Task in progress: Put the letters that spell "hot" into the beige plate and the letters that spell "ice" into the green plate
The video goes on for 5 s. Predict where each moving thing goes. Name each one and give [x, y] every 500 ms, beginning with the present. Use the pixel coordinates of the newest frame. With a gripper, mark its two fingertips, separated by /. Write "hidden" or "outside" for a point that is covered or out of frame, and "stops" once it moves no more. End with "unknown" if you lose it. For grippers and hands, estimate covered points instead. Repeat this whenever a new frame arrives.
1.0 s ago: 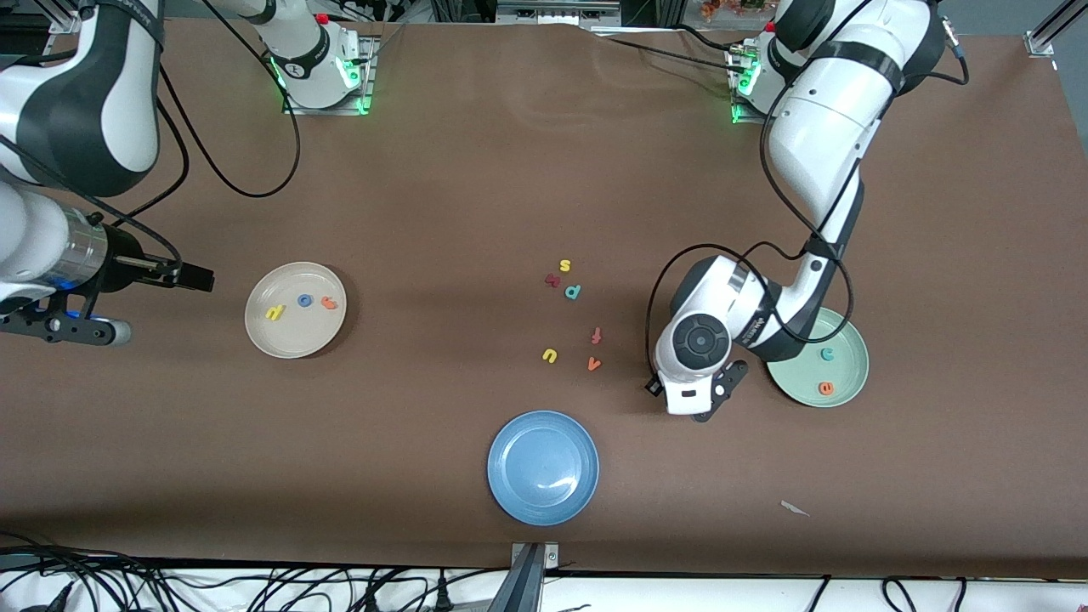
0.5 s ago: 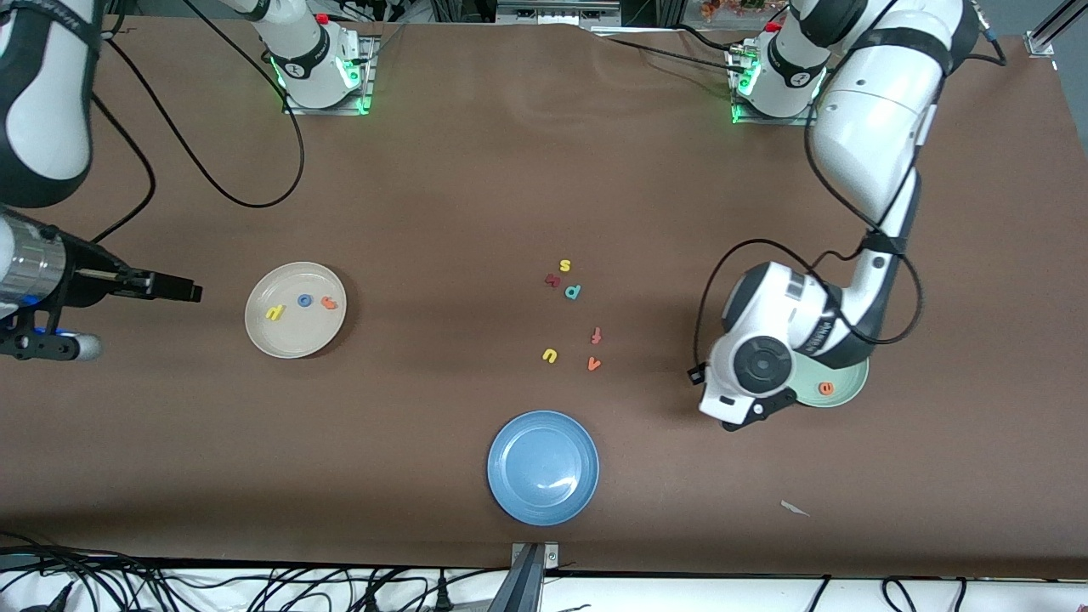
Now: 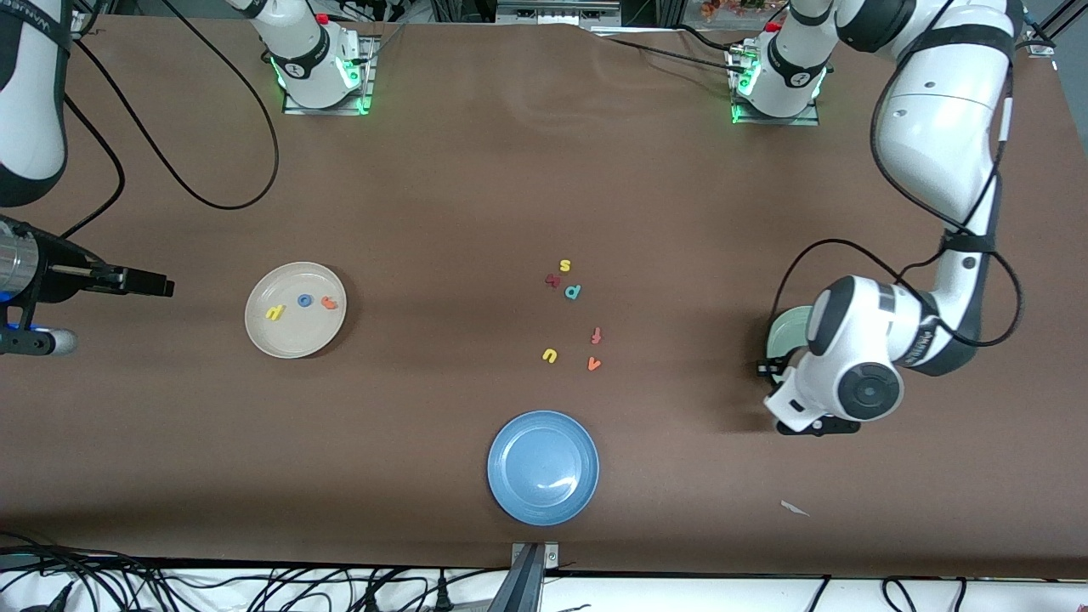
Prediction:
robot's left gripper: [778, 361]/[784, 361] [817, 358]/[827, 359] [812, 361]/[858, 366] [816, 362]/[869, 367] [850, 357]/[905, 359] [869, 333]/[926, 337] [892, 279]/[955, 282] [910, 252]/[976, 255] [907, 228]/[973, 231] [902, 215]/[969, 218] [905, 212]/[971, 215]

